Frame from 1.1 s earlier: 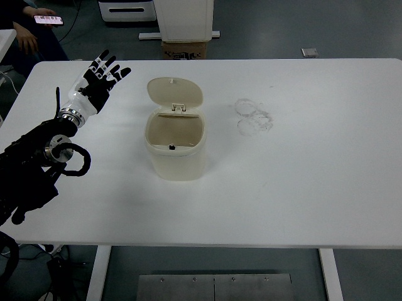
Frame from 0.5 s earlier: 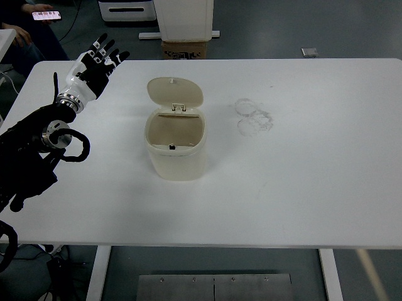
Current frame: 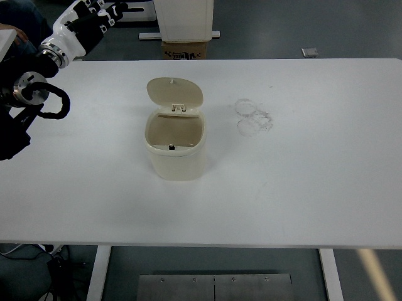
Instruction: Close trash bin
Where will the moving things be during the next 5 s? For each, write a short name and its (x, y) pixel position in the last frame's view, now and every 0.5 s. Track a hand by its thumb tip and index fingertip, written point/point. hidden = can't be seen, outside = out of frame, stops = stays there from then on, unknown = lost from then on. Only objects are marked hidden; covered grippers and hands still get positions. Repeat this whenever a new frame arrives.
cream trash bin lid: (175, 93) (175, 93) (175, 93) (175, 93) (175, 97) (175, 102) (175, 110) (175, 120) (174, 126) stops
black and white robot hand: (127, 6)/(104, 0) (146, 15)/(137, 0) (167, 50)/(170, 16) (177, 85)/(193, 40) (183, 113)/(207, 68) (178, 123)/(208, 79) (171, 136)/(202, 93) (166, 154)/(200, 111) (167, 166)/(202, 125) (168, 172)/(202, 131) (176, 95)/(202, 47)

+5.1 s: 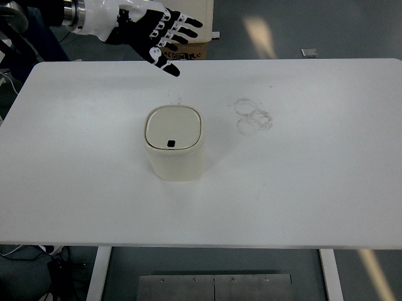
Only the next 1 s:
black and white robot hand: (178, 75)/(202, 25) (161, 13)/(153, 0) (142, 20)/(127, 8)

